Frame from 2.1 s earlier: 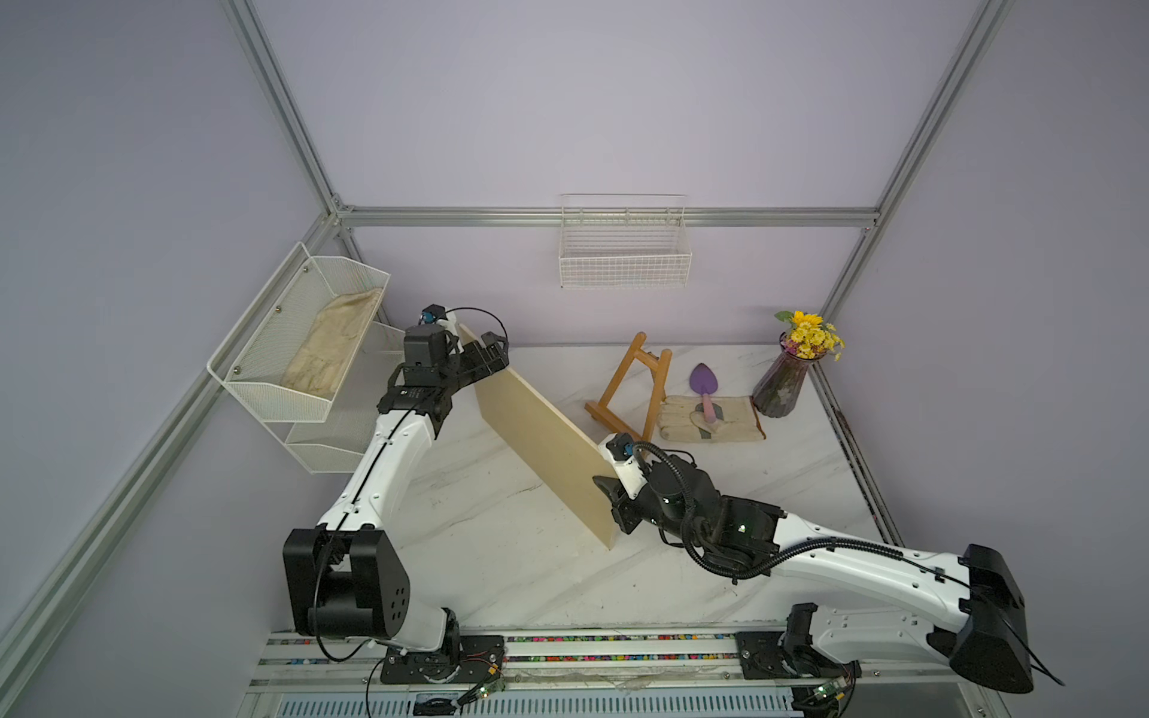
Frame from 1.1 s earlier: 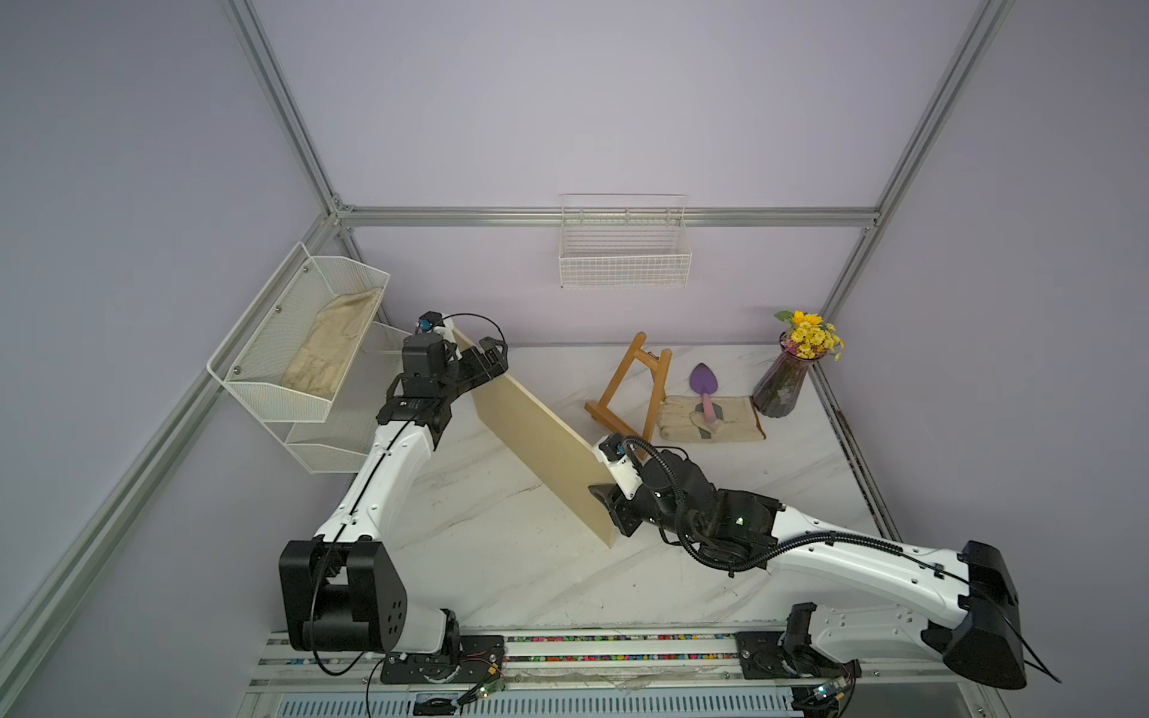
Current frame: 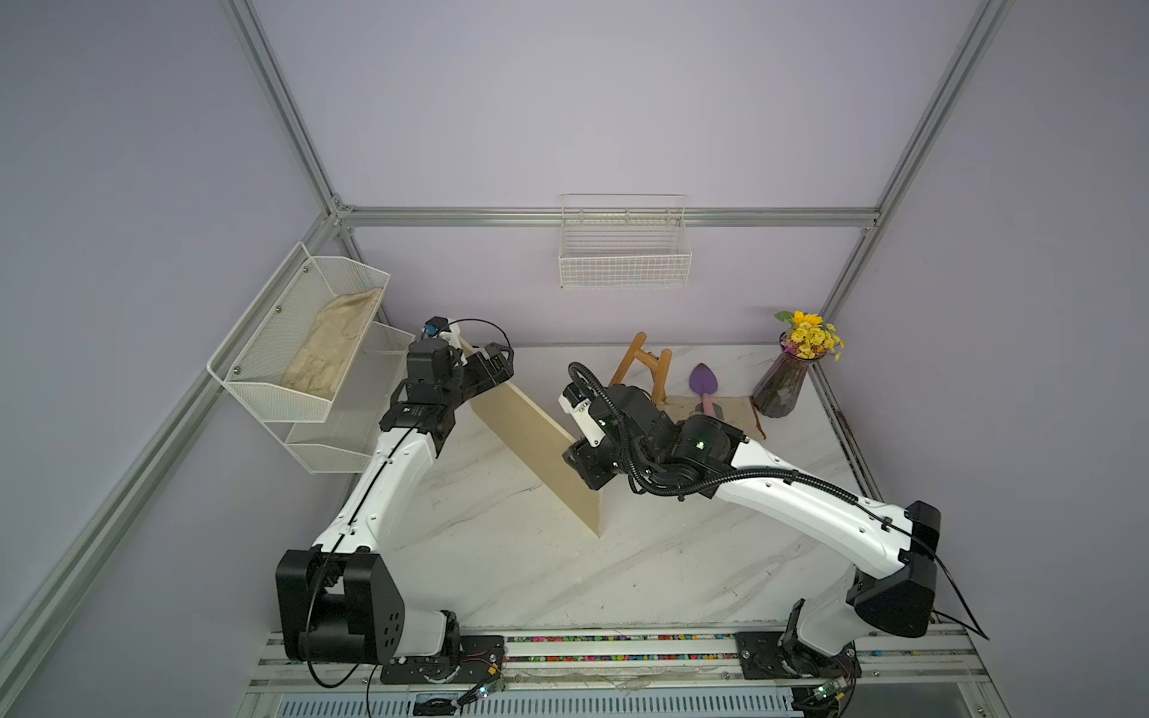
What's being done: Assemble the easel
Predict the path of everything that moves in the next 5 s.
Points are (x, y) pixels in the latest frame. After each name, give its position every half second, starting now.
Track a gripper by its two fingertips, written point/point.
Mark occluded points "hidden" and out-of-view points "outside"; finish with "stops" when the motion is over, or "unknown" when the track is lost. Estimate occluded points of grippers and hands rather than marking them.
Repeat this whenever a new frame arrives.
light plywood board: (533, 436) (533, 436) (535, 434) (535, 434) (536, 434) (549, 429) (580, 415) (608, 387) (634, 376) (663, 381) (661, 387)
robot's left gripper: (477, 369)/(512, 352) (478, 369)/(512, 351) (479, 368)/(514, 351) (482, 367)/(516, 349) (482, 368)/(517, 350) (481, 370)/(517, 352) (475, 364)/(513, 347) (498, 389)/(538, 377) (512, 406)/(552, 396) stops
robot's right gripper: (564, 457)/(582, 445) (546, 438)/(568, 425) (537, 422)/(557, 411) (542, 417)/(549, 413) (542, 417)/(547, 413) (559, 409)/(564, 406) (594, 396)/(599, 393) (635, 362)/(641, 360) (661, 356)/(666, 353) (688, 362)/(693, 359) (686, 368)/(691, 365)

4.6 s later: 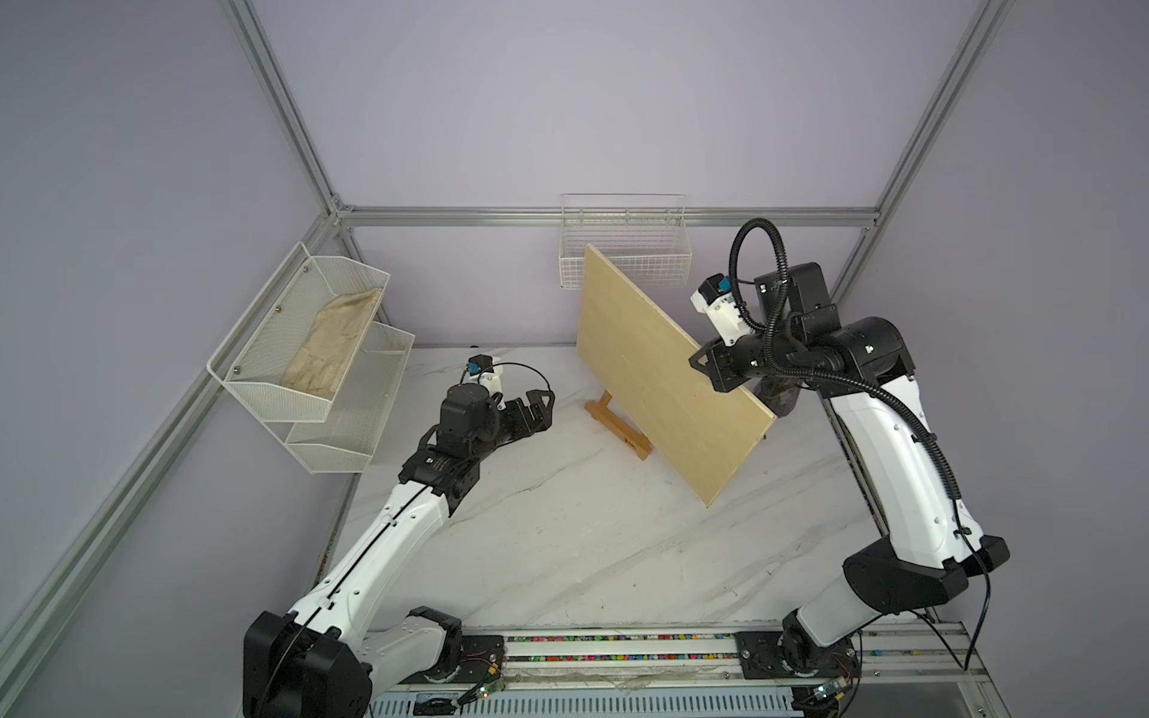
light plywood board: (664, 379) (660, 389) (653, 395) (638, 401) (623, 405) (612, 404) (605, 402) stops
small wooden easel frame: (632, 395) (632, 395) (630, 395) (615, 401) (601, 406) (592, 407) stops
robot's left gripper: (513, 405)/(553, 395) (518, 411)/(557, 402) (528, 414)/(567, 406) (525, 420)/(564, 412) (515, 422)/(556, 412) (511, 421)/(552, 409) (510, 421)/(551, 409) (509, 425)/(550, 413) (506, 424)/(547, 412) (457, 432)/(500, 413) (427, 448)/(473, 437)
robot's right gripper: (689, 362)/(694, 359) (685, 368)/(689, 365) (674, 373)/(679, 371) (663, 377)/(668, 375) (652, 382)/(656, 380) (640, 376)/(644, 374) (634, 374)/(638, 373) (633, 373)/(637, 372) (632, 359)/(647, 357) (718, 329)/(765, 339) (742, 429)/(788, 440)

